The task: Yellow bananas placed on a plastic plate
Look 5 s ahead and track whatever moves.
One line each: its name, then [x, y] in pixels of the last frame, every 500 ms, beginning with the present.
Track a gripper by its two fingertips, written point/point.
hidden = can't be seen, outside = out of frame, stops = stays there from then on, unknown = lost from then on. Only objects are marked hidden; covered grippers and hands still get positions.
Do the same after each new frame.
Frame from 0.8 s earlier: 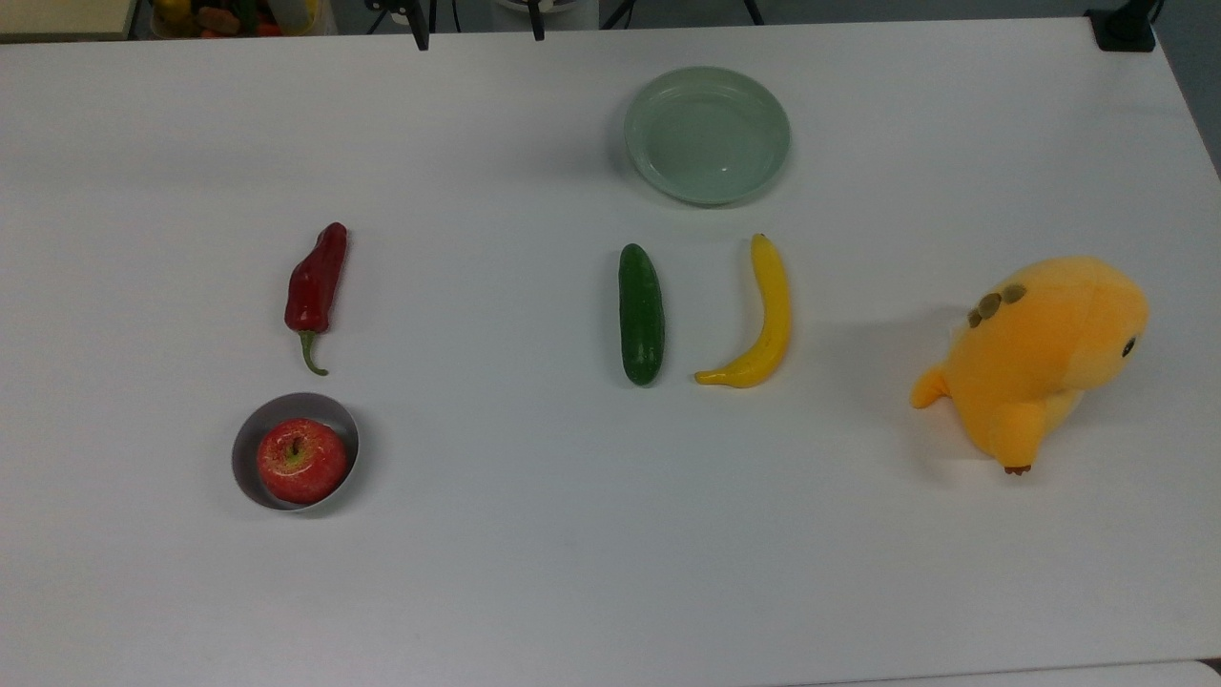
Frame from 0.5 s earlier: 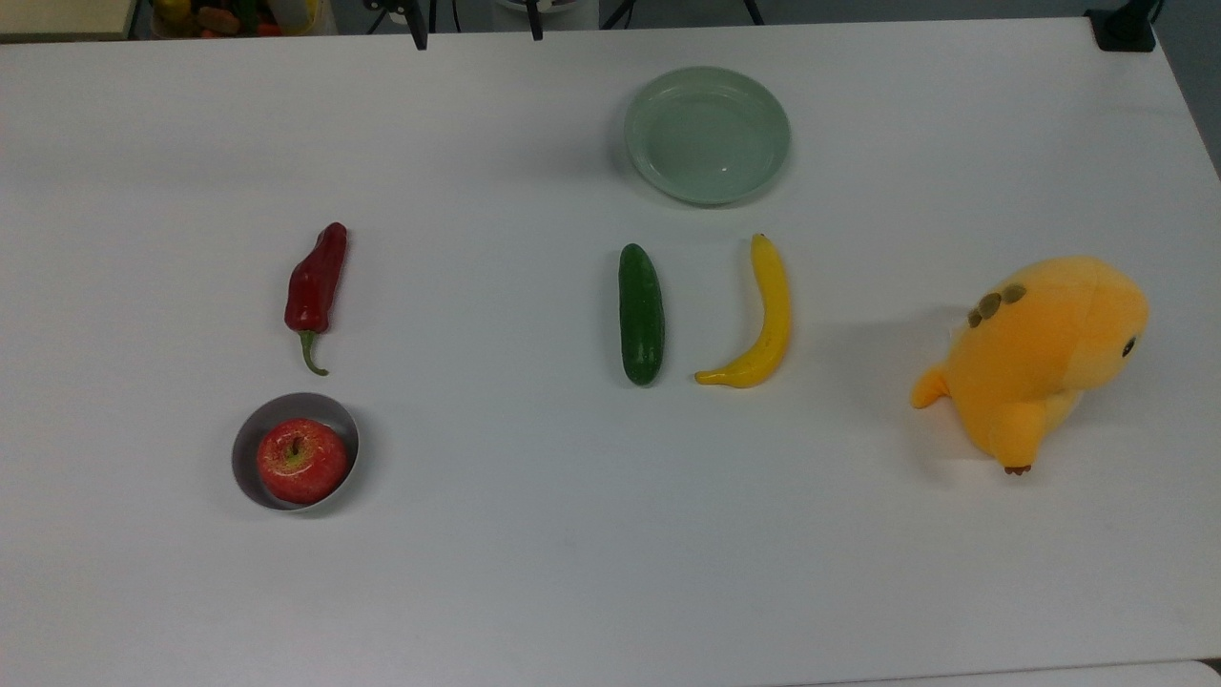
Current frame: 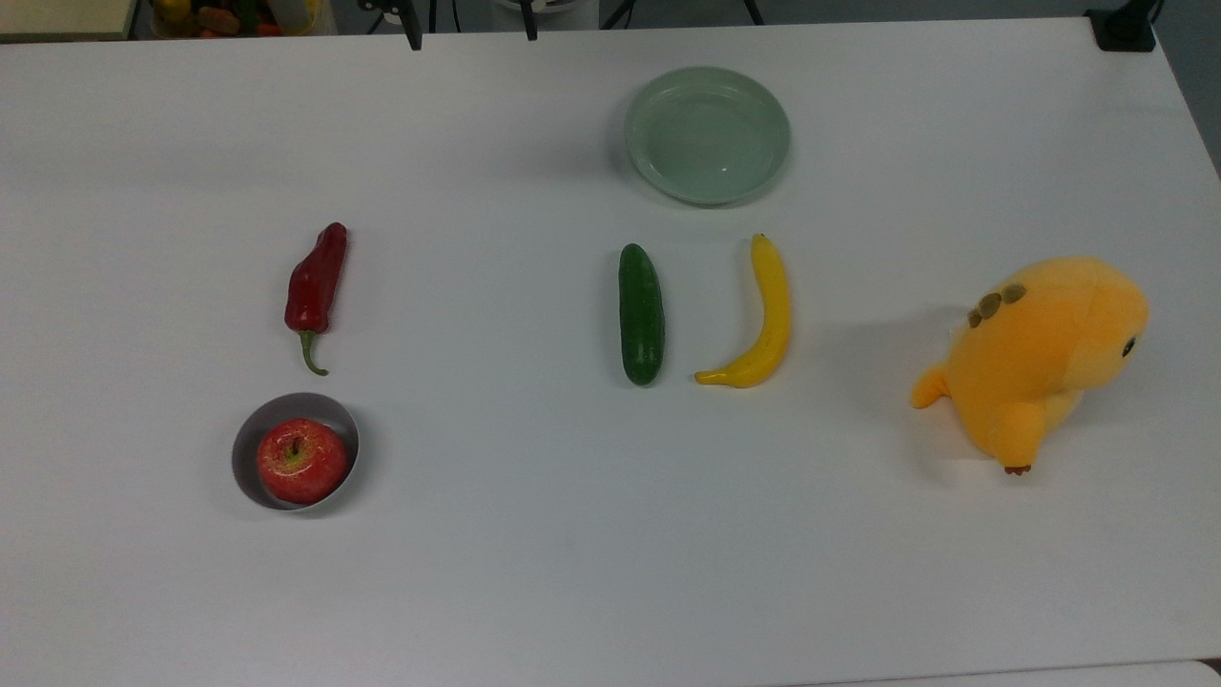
gripper: [413, 48]/[529, 40] [419, 58]/[533, 48] [473, 93]/[581, 78] [641, 122]/[746, 111] [786, 189]/[879, 179] [788, 239]/[873, 229] [761, 270]/[844, 263] [745, 300]/[827, 294] [741, 307]/[816, 301] [751, 314]/[809, 309] [767, 316]/[791, 313]

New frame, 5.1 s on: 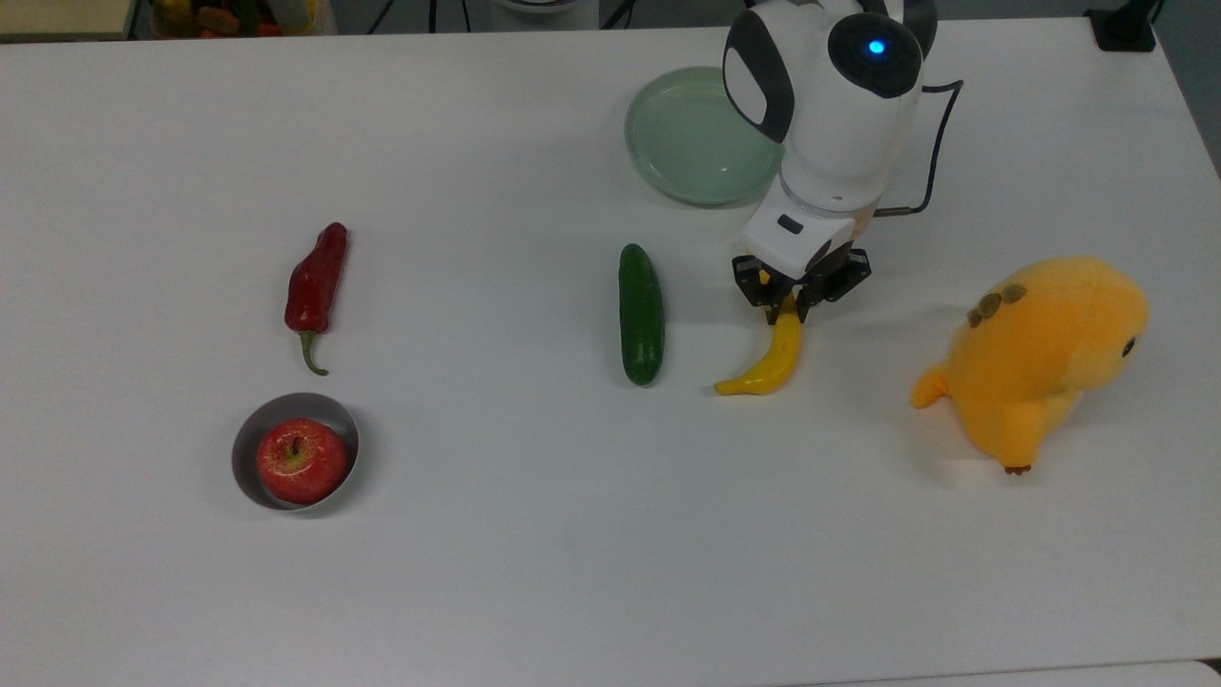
yellow banana: [782, 328] [786, 302] [749, 195] [730, 136] [727, 118] [724, 112] [727, 121] [731, 132] stops
gripper: [767, 316]/[791, 314] [775, 304]/[800, 302] [750, 195]/[777, 195] [707, 108]/[732, 108] [700, 71]/[723, 71] [699, 90]/[721, 89] [705, 100]/[728, 98] [696, 96]/[756, 90] [689, 83]/[767, 79] [576, 29]/[676, 35] [481, 18]/[596, 16]

